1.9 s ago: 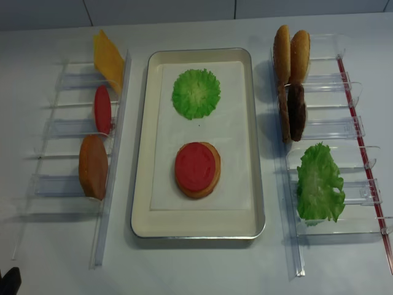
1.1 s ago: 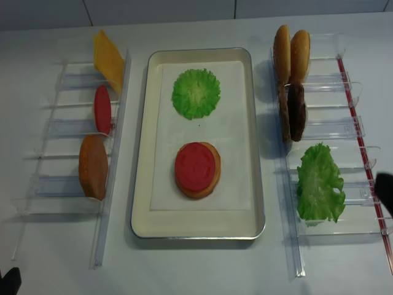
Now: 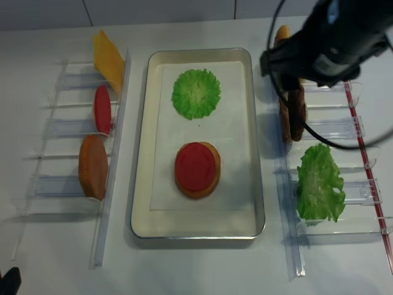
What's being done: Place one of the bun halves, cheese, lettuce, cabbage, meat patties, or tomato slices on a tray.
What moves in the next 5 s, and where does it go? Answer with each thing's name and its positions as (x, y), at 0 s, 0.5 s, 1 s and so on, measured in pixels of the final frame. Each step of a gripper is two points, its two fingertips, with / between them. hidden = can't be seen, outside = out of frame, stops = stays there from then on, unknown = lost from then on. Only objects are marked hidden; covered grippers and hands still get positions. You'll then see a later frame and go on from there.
brown meat patty: (284, 114) (284, 114) (284, 114) (284, 115) (285, 116) (285, 117) (266, 114) (232, 109) (197, 104) (196, 122) (188, 139)
right black gripper: (284, 90)/(316, 87) (267, 99)/(300, 97) (259, 108)/(294, 108) (263, 113)/(293, 113) (270, 114)/(292, 114) (278, 116)/(290, 116) (263, 112)/(271, 113) (232, 104)/(238, 107) (200, 96)/(205, 101) (203, 116)/(207, 122) (198, 130)/(202, 136)

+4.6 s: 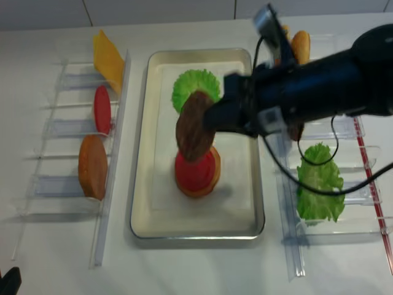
brown meat patty: (195, 126) (186, 143) (190, 157) (191, 157) (192, 157) (193, 156) (194, 156) (194, 157) (195, 159) (197, 161) (198, 162)
right black gripper: (204, 120)/(208, 126) (197, 132)/(200, 139) (198, 146)/(202, 153) (200, 146)/(204, 152) (201, 146)/(205, 152) (202, 145)/(206, 152) (203, 145)/(207, 153) (203, 145)/(207, 154) (207, 143)/(215, 151) (212, 141)/(224, 149) (223, 134)/(238, 140)

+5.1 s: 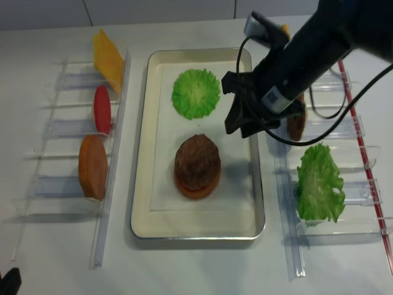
right black gripper: (227, 131)/(243, 136) (274, 129)/(290, 128) (368, 130)/(387, 129) outside outside outside outside outside outside outside outside

